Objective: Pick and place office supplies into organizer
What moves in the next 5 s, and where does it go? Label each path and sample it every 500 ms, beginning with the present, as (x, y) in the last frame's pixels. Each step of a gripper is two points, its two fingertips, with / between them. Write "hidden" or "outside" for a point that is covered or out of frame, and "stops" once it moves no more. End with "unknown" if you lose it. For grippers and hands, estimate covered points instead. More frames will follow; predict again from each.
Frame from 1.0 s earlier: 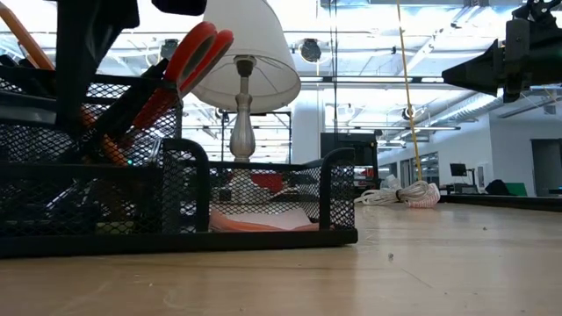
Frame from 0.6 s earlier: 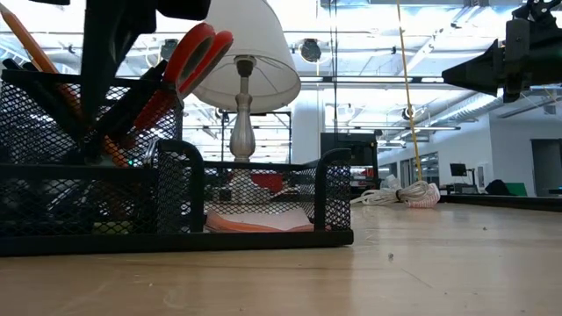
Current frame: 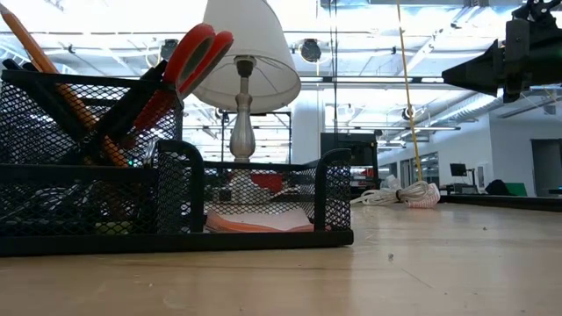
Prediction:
robot's left gripper: outside outside outside outside (117, 26)/(106, 18) (114, 53)/(105, 46) (105, 49)/(95, 43) (117, 57)/(110, 51) stops
robot's right gripper: (443, 81)/(445, 84) (443, 82)/(445, 84) (443, 81)/(445, 84) (443, 81)/(445, 84) (442, 74)/(443, 75) (448, 65)/(450, 67) (489, 53)/(479, 60) (471, 60)/(463, 64) (450, 76)/(444, 79) stops

